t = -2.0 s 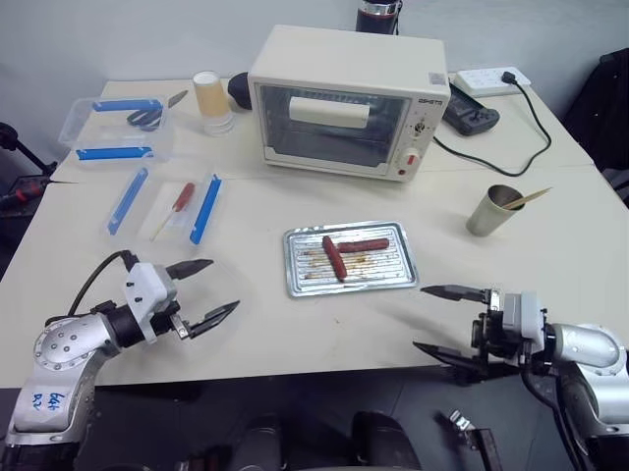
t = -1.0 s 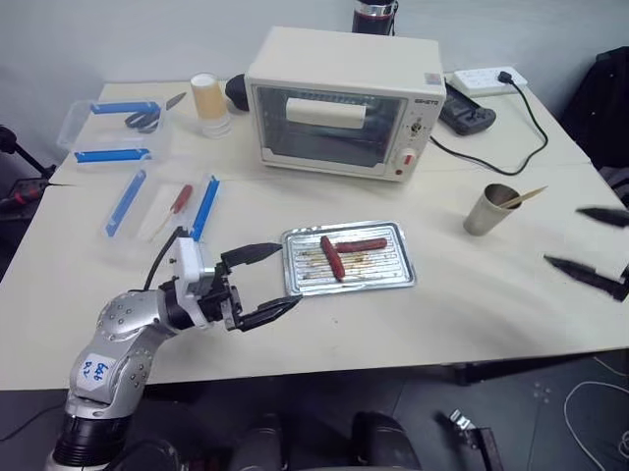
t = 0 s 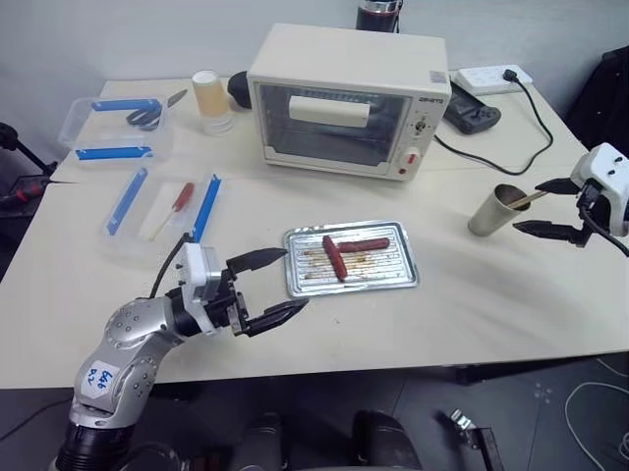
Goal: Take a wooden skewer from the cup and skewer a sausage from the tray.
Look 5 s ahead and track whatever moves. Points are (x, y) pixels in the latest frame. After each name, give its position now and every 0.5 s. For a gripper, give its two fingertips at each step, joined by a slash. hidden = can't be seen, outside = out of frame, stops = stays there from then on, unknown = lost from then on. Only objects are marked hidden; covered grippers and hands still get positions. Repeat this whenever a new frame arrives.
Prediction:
wooden skewer: (517, 203) (515, 201) (507, 190) (508, 189) (507, 189) (504, 189) (503, 189) (501, 190) (496, 190) stops
thin wooden skewer: (514, 204) (512, 202) (504, 194) (505, 194) (504, 194) (501, 195) (500, 195) (498, 196) (493, 196) stops
right gripper: (535, 187)/(512, 225) (539, 177)/(515, 213) (548, 167)/(520, 200) (539, 168)/(508, 195) (522, 171)/(499, 191) (513, 173)/(503, 184) (513, 171)/(506, 178) (512, 162)/(498, 172) (498, 161)/(477, 177) (490, 161)/(471, 180) (480, 164)/(477, 168)

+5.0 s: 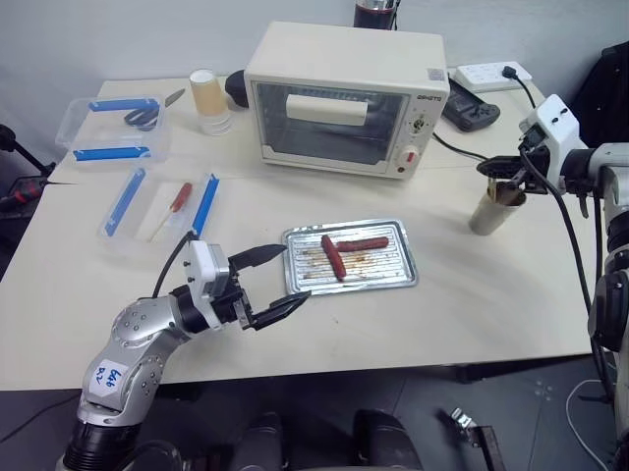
wooden skewer: (493, 187) (494, 170) (492, 137) (443, 110) (405, 115) (399, 111) (389, 100) (302, 169) (231, 246) (212, 271) (207, 277)
thin wooden skewer: (489, 196) (489, 194) (489, 194) (495, 196) (502, 198) (502, 198) (502, 198) (498, 197) (493, 196) (490, 195) (487, 194)
left gripper: (288, 246)/(312, 291) (289, 245)/(312, 290) (295, 232)/(321, 275) (325, 174)/(358, 214) (370, 110)/(408, 144) (378, 104)/(404, 124) (377, 105)/(386, 112) (295, 170)/(300, 176) (232, 243)/(236, 247) (213, 268)/(217, 272) (209, 273)/(212, 277)
right gripper: (480, 164)/(477, 168) (483, 137)/(480, 141) (496, 83)/(493, 87) (462, 35)/(459, 40) (431, 31)/(428, 37) (429, 36)/(425, 43) (427, 48)/(421, 59) (470, 136)/(455, 160) (437, 212)/(429, 252) (375, 225)/(371, 263) (342, 231)/(339, 260)

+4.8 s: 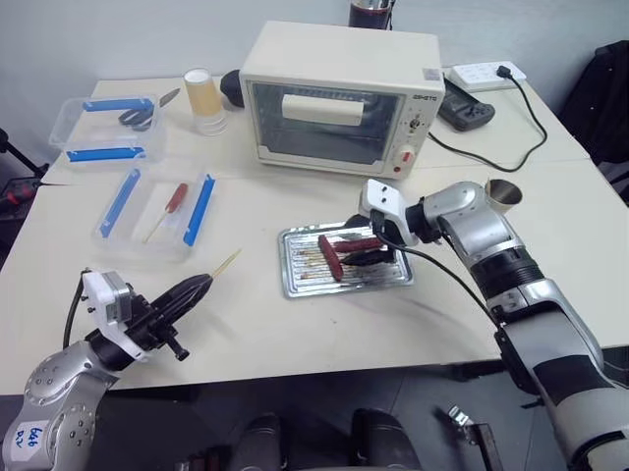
wooden skewer: (207, 279) (207, 275) (211, 273) (240, 283) (268, 287) (282, 284) (285, 285) (286, 285) (287, 285) (292, 284) (303, 280)
red sausage: (359, 244) (358, 248) (358, 250) (355, 250) (353, 254) (354, 258) (354, 258) (355, 259) (356, 260) (358, 261) (363, 260)
left gripper: (209, 275)/(212, 279) (209, 271)/(212, 275) (212, 269)/(215, 273) (241, 279)/(244, 285) (269, 283)/(271, 289) (281, 280)/(283, 286) (284, 281)/(286, 287) (285, 281)/(287, 287) (286, 281)/(288, 287) (290, 280)/(293, 286) (302, 276)/(304, 282)
right gripper: (344, 226)/(340, 261) (338, 238)/(339, 260) (334, 246)/(337, 258) (331, 247)/(335, 259) (329, 251)/(333, 264) (328, 255)/(331, 269) (329, 255)/(332, 269) (330, 257)/(333, 271) (331, 258)/(334, 273) (332, 260)/(336, 274) (335, 260)/(339, 274)

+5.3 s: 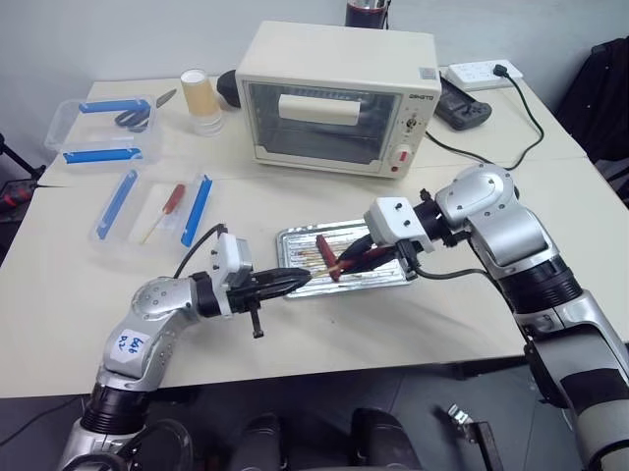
wooden skewer: (311, 277) (326, 271) (269, 246) (198, 213) (145, 191) (154, 196) (157, 200) (158, 201) (160, 199) (168, 201) (173, 205)
red sausage: (367, 258) (363, 261) (298, 220) (218, 168) (152, 141) (161, 163) (166, 165) (168, 166) (171, 164) (174, 166) (175, 170)
metal cup: (489, 204) (489, 204) (492, 206) (496, 208) (498, 209) (497, 209) (495, 208) (496, 208) (500, 209) stops
left gripper: (310, 272)/(312, 278) (325, 267)/(327, 273) (267, 244)/(271, 249) (195, 215)/(201, 218) (137, 191)/(146, 192) (131, 187)/(152, 189) (146, 210)/(186, 230) (196, 258)/(227, 297) (138, 198)/(187, 215) (144, 189)/(178, 196) (160, 188)/(176, 195)
right gripper: (337, 259)/(340, 273) (330, 264)/(335, 278) (364, 229)/(361, 259) (407, 186)/(393, 235) (427, 176)/(407, 236) (427, 188)/(403, 246) (429, 205)/(409, 263) (430, 231)/(419, 288) (428, 229)/(417, 287) (423, 225)/(410, 283) (424, 224)/(410, 281)

